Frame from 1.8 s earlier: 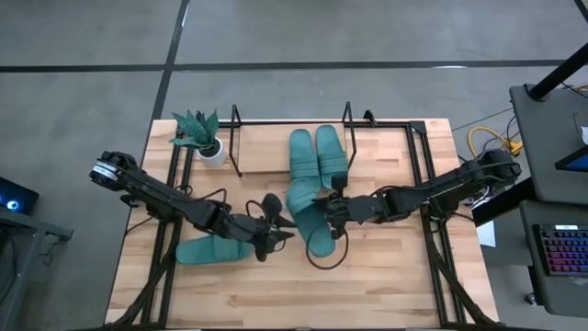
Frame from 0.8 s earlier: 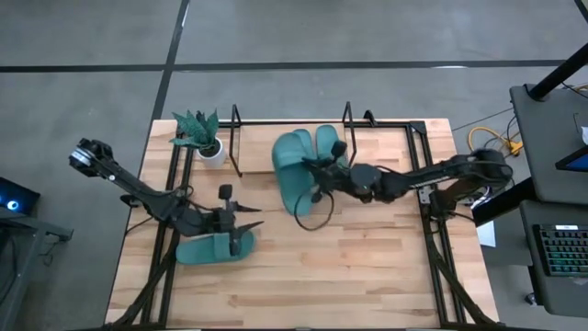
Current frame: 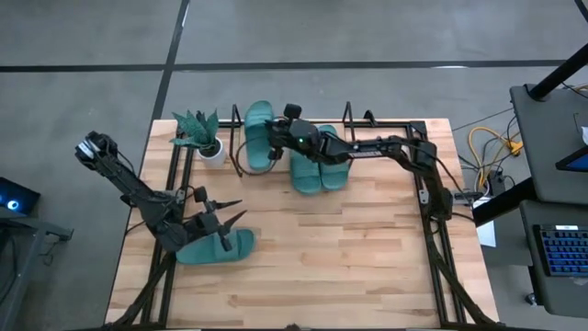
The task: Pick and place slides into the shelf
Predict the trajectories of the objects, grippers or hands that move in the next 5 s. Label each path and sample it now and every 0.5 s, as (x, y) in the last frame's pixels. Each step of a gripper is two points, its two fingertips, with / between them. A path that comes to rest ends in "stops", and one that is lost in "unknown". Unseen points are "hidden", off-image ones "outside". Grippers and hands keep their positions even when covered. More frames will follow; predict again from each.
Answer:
teal slide sandal: (260, 137) (258, 139) (255, 143) (254, 145) (254, 147) stops
robot's left gripper: (241, 202)/(245, 210) (235, 205)/(239, 213) (235, 205)/(240, 213) (236, 205)/(240, 213) (236, 206)/(240, 214) (236, 206)/(240, 214) (236, 206)/(240, 214) (228, 197)/(231, 206) (214, 181)/(217, 190) (218, 184)/(222, 193) (233, 165)/(238, 173)
robot's right gripper: (266, 123)/(266, 123) (265, 123)/(265, 123) (261, 127)/(261, 127) (258, 130)/(258, 130) (254, 135)/(255, 133) (254, 139)/(256, 133) (257, 144)/(257, 136) (266, 143)/(266, 135) (271, 137)/(272, 129) (306, 182)/(306, 176) (337, 212)/(337, 206)

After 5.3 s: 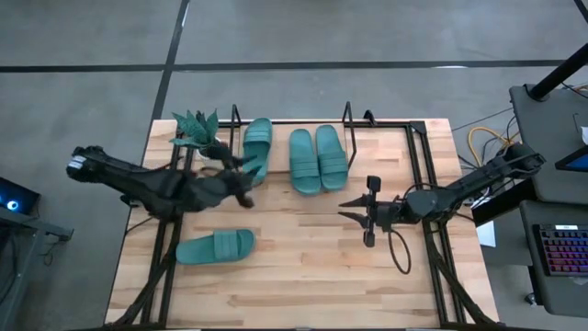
teal slide sandal: (256, 150) (256, 150) (256, 150) (256, 150) (256, 150) (256, 149) (256, 147) (257, 142) (257, 138) stops
robot's left gripper: (257, 156)/(260, 165) (267, 161)/(268, 169) (264, 150)/(266, 158) (268, 152)/(268, 163) (261, 135)/(261, 146) (259, 131)/(260, 140) (259, 135)/(259, 135) (258, 128)/(258, 128) (258, 120)/(258, 121) (257, 119)/(257, 119) (253, 120)/(253, 120)

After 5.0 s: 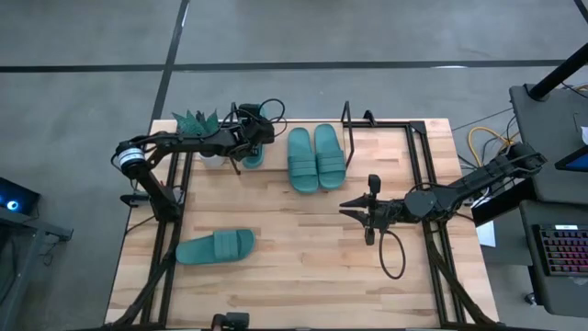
robot's left gripper: (253, 120)/(253, 120) (254, 121)/(254, 122) (255, 121)/(255, 124) (252, 117)/(252, 128) (255, 122)/(254, 135) (255, 129)/(255, 142) (257, 160)/(265, 173) (232, 200)/(245, 204) (211, 231)/(226, 234) (201, 251)/(217, 252) (213, 251)/(227, 252)

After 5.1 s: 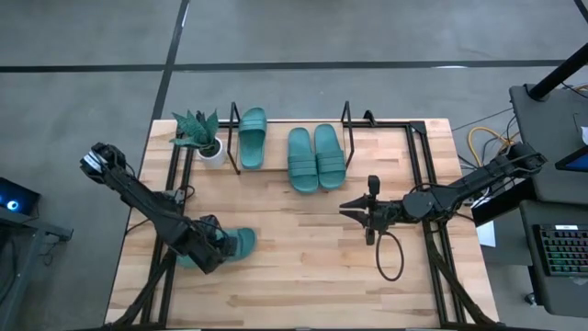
teal slide sandal: (217, 247) (220, 245) (223, 243) (231, 225) (240, 207) (248, 192) (253, 192) (257, 191) (259, 191) (276, 186) (294, 178)
robot's left gripper: (216, 251)/(229, 252) (226, 248)/(237, 248) (237, 243)/(239, 244) (248, 227)/(248, 227) (256, 212)/(256, 212) (264, 202)/(264, 202) (267, 201)/(267, 201) (273, 204)/(273, 204) (274, 206)/(274, 206) (269, 200)/(275, 212) (256, 201)/(263, 210)
robot's right gripper: (339, 210)/(339, 207) (339, 211)/(339, 207) (339, 210)/(339, 207) (341, 202)/(342, 199) (340, 202)/(341, 199) (312, 199)/(314, 188) (295, 203)/(297, 185) (294, 203)/(296, 186) (295, 196)/(296, 194) (303, 194)/(303, 192) (329, 167)/(330, 166)

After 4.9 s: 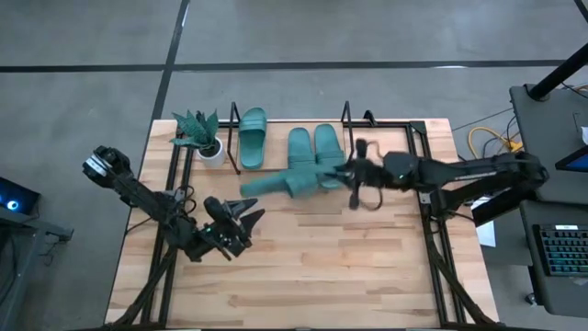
teal slide sandal: (289, 181) (305, 172) (308, 168) (308, 161) (308, 157) (307, 153) (308, 152) (309, 157) (312, 163) (316, 175) (319, 174)
robot's left gripper: (257, 199)/(263, 209) (263, 200)/(266, 207) (268, 175)/(269, 180) (269, 155)/(267, 159) (268, 148)/(268, 152) (267, 147)/(267, 148) (264, 142)/(264, 142) (269, 155)/(270, 155) (277, 170)/(277, 170) (280, 180)/(280, 180) (282, 183)/(283, 183)
robot's right gripper: (324, 172)/(325, 171) (344, 160)/(344, 159) (345, 162)/(345, 160) (345, 160)/(346, 159) (345, 162)/(345, 161) (345, 167)/(345, 165) (349, 161)/(350, 151) (356, 160)/(356, 150) (351, 181)/(352, 173) (347, 203)/(346, 198) (348, 199)/(347, 191)

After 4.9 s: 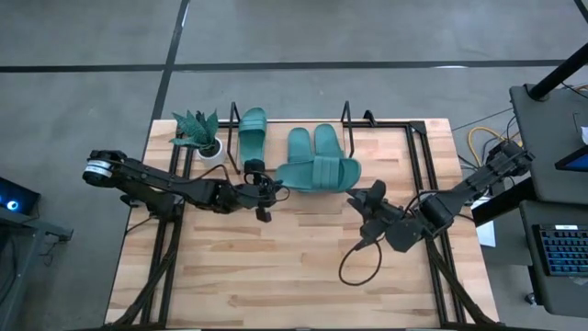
teal slide sandal: (318, 174) (322, 177) (326, 177) (328, 174) (328, 183) (329, 193) (329, 200) (328, 198) (327, 196) (319, 177) (312, 159)
robot's left gripper: (282, 182)/(282, 183) (286, 187)/(286, 187) (289, 189)/(289, 190) (287, 184)/(287, 192) (263, 158)/(268, 176) (263, 160)/(267, 179) (283, 190)/(283, 208) (299, 197)/(299, 214) (302, 205)/(302, 207) (282, 169)/(283, 172) (283, 168)/(284, 169)
robot's right gripper: (348, 199)/(347, 191) (350, 195)/(348, 187) (349, 188)/(349, 186) (352, 183)/(352, 181) (360, 179)/(361, 178) (359, 211)/(360, 209) (359, 204)/(359, 202) (358, 202)/(359, 200) (358, 200)/(359, 198) (363, 187)/(368, 178) (364, 169)/(370, 159)

